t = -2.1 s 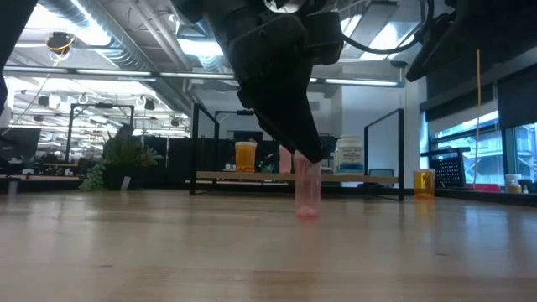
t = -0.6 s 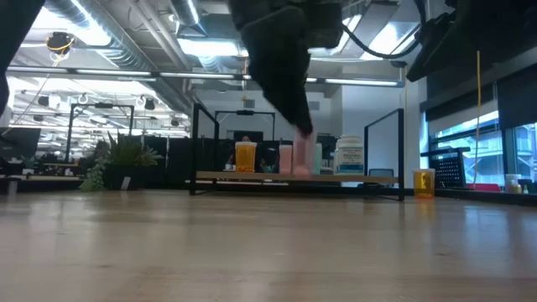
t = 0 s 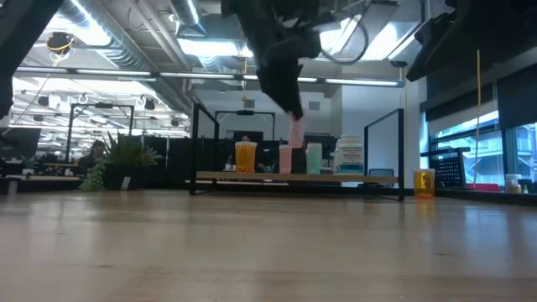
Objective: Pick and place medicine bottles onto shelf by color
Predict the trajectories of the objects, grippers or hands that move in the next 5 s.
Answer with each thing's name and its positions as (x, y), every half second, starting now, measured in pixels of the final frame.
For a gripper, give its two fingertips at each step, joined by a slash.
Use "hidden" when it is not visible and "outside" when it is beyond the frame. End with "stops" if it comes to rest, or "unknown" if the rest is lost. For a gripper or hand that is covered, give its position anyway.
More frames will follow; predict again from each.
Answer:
pink medicine bottle: (296, 130) (292, 139) (289, 146) (287, 148) (286, 151) (285, 154) stops
robot's left gripper: (298, 117)/(301, 115) (290, 123)/(292, 121) (290, 134)/(293, 133) (289, 135)/(292, 134) (288, 142)/(291, 141) (286, 143)/(289, 142) (289, 148)/(291, 148) stops
robot's right gripper: (429, 56)/(412, 67) (426, 56)/(410, 67) (426, 56)/(410, 67) (426, 56)/(410, 67) (410, 58)/(400, 65) (404, 58)/(397, 63) (407, 61)/(399, 65) stops

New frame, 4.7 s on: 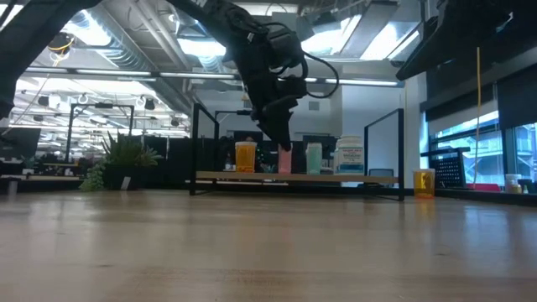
robot's right gripper: (408, 62)/(400, 67) (400, 60)/(396, 64) (393, 57)/(393, 60) stops

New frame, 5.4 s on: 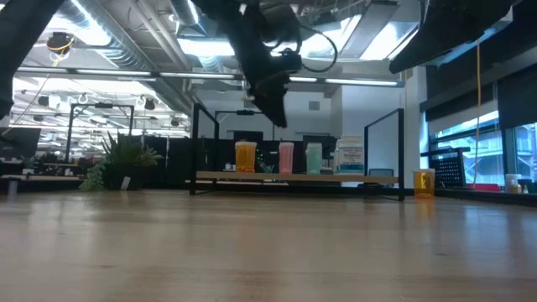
robot's left gripper: (281, 125)/(286, 126) (272, 76)/(275, 74) (247, 59)/(242, 52) (220, 40)/(215, 33) (212, 31)/(207, 22) (212, 32)/(207, 23) (220, 33)/(218, 28) (227, 25)/(233, 26) stops
robot's right gripper: (393, 57)/(392, 60) (404, 57)/(398, 65) (416, 53)/(401, 61) (403, 36)/(396, 56) (426, 68)/(438, 70) (428, 90)/(444, 91) (415, 120)/(427, 119) (417, 138)/(422, 137) (418, 138)/(423, 137) (422, 131)/(423, 131) (432, 122)/(432, 120)

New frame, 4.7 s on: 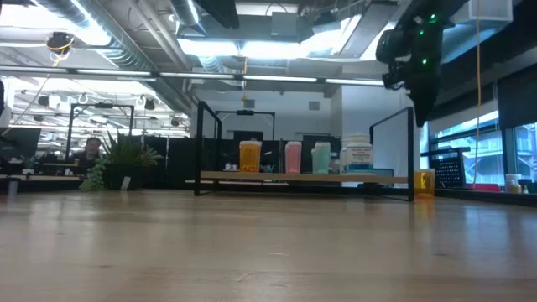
robot's right gripper: (421, 120)/(422, 120) (435, 131)/(434, 128) (422, 137)/(423, 133) (417, 137)/(417, 133) (423, 138)/(423, 137) (422, 138)/(424, 137) (425, 143)/(429, 143) (418, 158)/(423, 154) (416, 163)/(424, 159) (418, 171)/(427, 166) (429, 171)/(435, 168)

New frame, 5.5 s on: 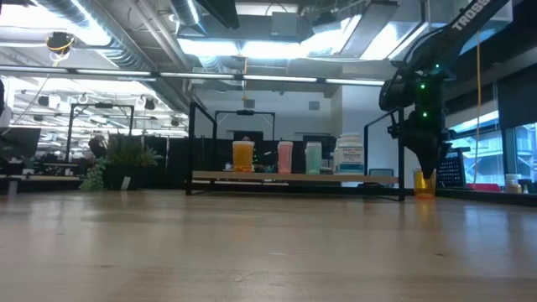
robot's right gripper: (430, 171)/(436, 168) (436, 171)/(441, 169) (440, 170)/(445, 169) (434, 146)/(440, 146) (416, 131)/(421, 133) (417, 132)/(425, 135) (419, 155)/(430, 153) (414, 168)/(424, 163) (418, 173)/(426, 168) (419, 172)/(424, 169) (426, 171)/(432, 169)

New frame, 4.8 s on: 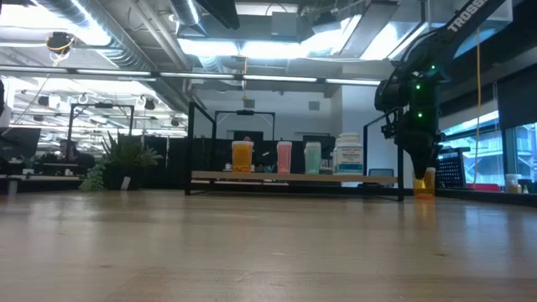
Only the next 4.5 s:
orange medicine bottle: (424, 183) (434, 170) (443, 147) (435, 131) (421, 123) (406, 145) (390, 166) (383, 179) (382, 183) (382, 184)
robot's left gripper: (230, 27)/(237, 28) (230, 27)/(237, 28) (230, 27)/(237, 28) (230, 27)/(237, 28) (230, 27)/(237, 28) (230, 27)/(237, 28) (233, 25)/(241, 25) (233, 25)/(241, 26) (234, 28)/(240, 25) (255, 0)/outside
robot's right gripper: (422, 172)/(427, 169) (428, 158)/(435, 157) (442, 133)/(449, 132) (440, 113)/(440, 116) (419, 97)/(410, 105) (389, 121)/(376, 126) (388, 152)/(375, 152) (391, 153)/(376, 152) (402, 139)/(382, 140) (418, 43)/(402, 56)

